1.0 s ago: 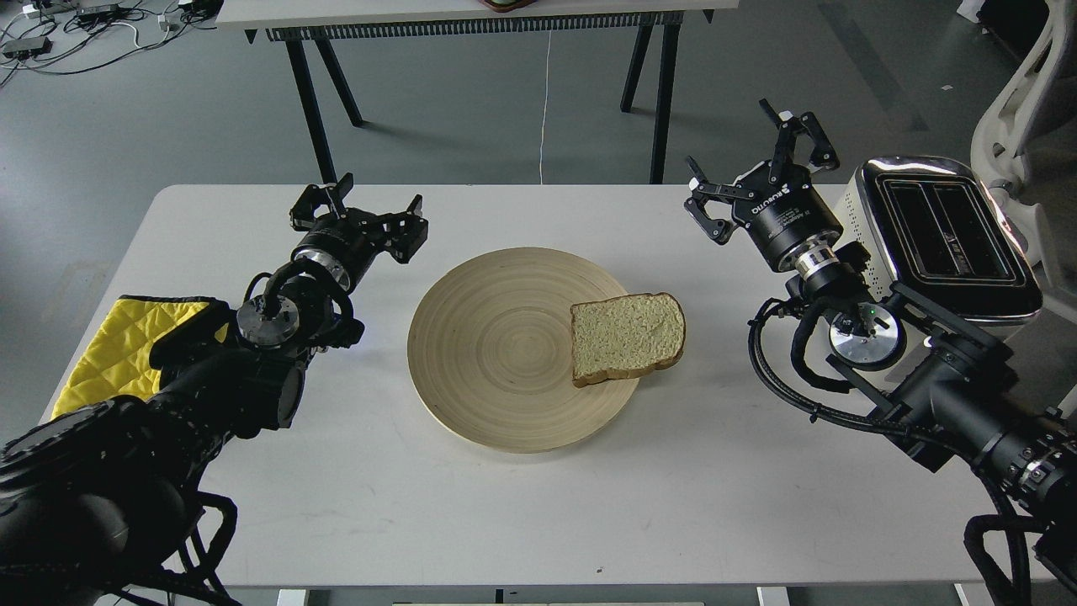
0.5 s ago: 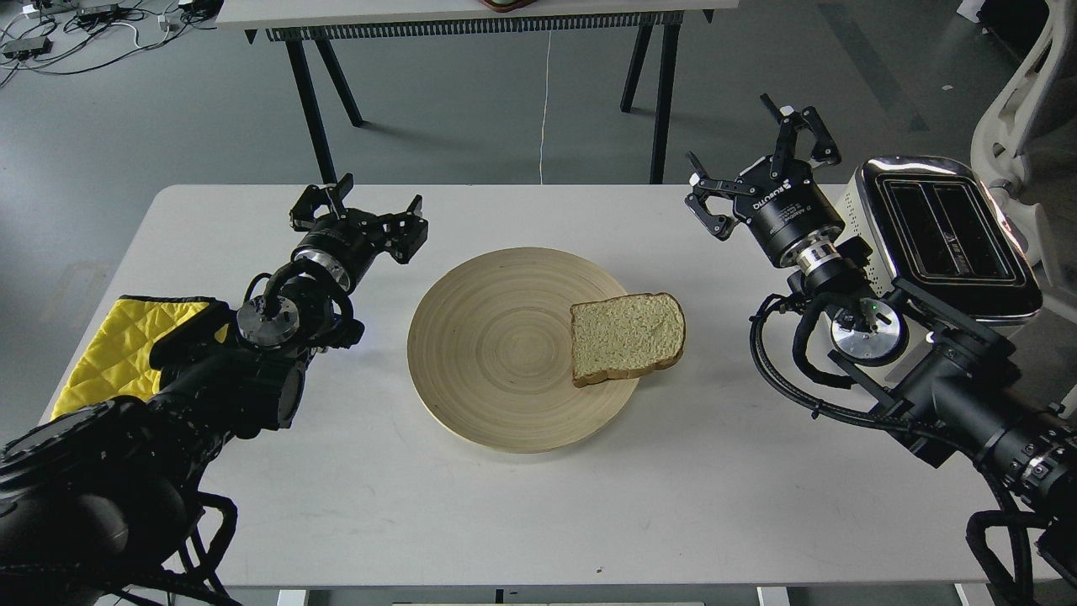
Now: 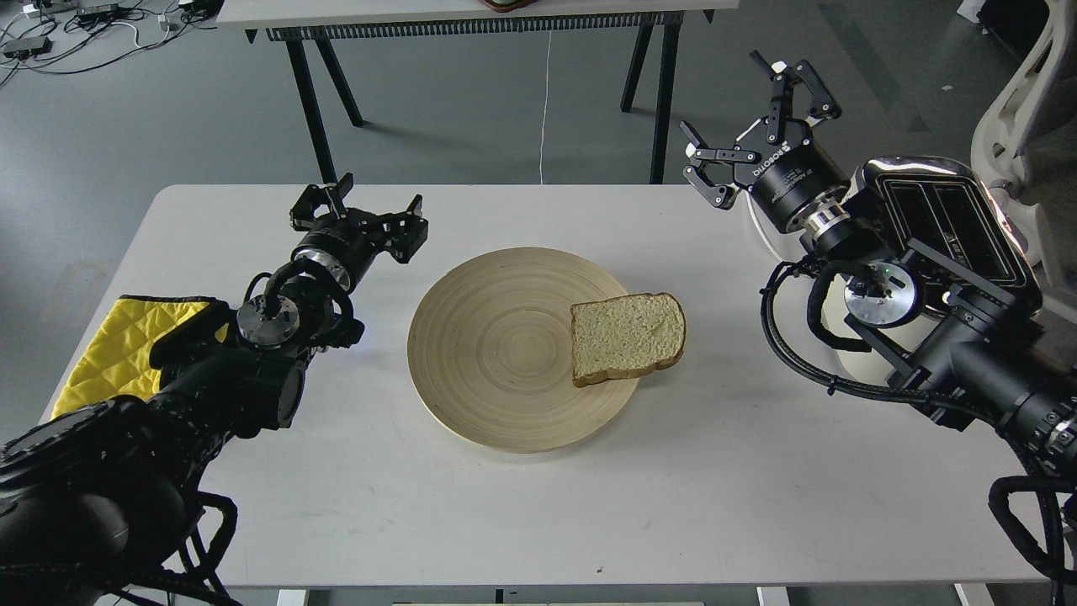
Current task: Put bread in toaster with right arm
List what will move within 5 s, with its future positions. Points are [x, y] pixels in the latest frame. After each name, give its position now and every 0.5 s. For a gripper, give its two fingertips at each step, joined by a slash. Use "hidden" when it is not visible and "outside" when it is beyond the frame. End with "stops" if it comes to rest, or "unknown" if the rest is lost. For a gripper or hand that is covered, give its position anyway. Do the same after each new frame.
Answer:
slice of bread: [626, 337] [626, 337] [626, 337] [626, 337] [625, 337] [623, 337] [622, 337] [618, 316] [619, 263] [738, 132] [919, 71]
robot's right gripper: [755, 63]/[689, 125] [677, 78]/[660, 153] [715, 167]/[728, 226] [703, 211]/[727, 263] [670, 271]/[702, 316] [654, 295]/[680, 328] [655, 306]/[671, 326] [660, 309]/[667, 318] [657, 269]/[657, 269] [789, 88]/[789, 88] [988, 28]/[988, 28]

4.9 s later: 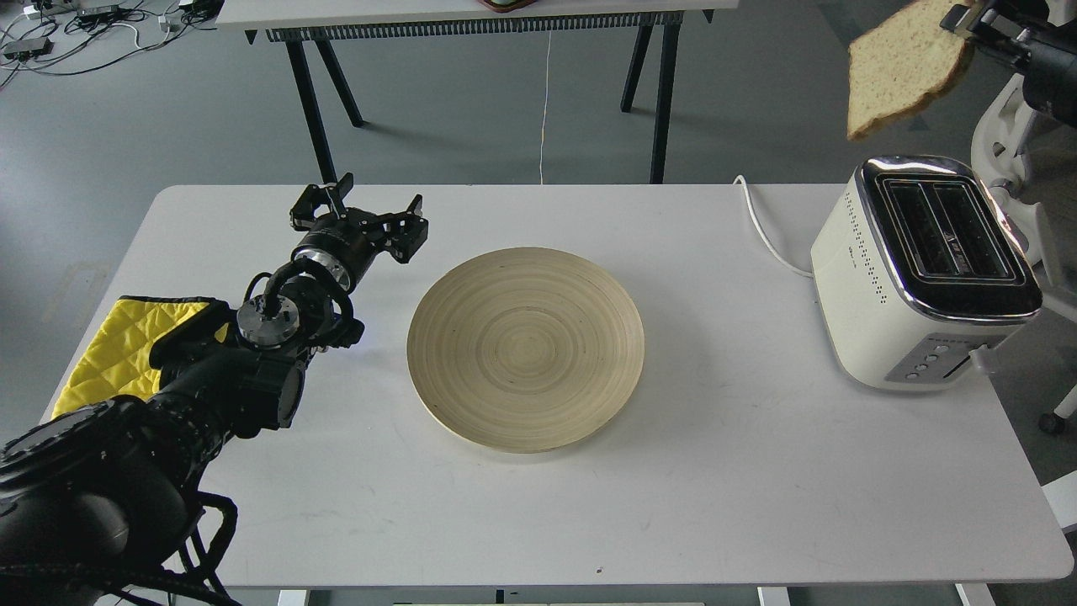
slice of bread: [905, 62] [986, 116] [1007, 143] [997, 173] [988, 185] [970, 212] [938, 227] [913, 222] hidden hidden [912, 222]
robot's right gripper: [962, 22]/[962, 22] [1048, 77]/[1049, 78] outside [1059, 138]/[1059, 138] [1037, 153]/[1037, 153] [1020, 176]/[1021, 177] [951, 199]/[982, 212] [923, 126]/[977, 166] outside/[763, 80] [711, 84]/[662, 152] [730, 141]/[679, 200]

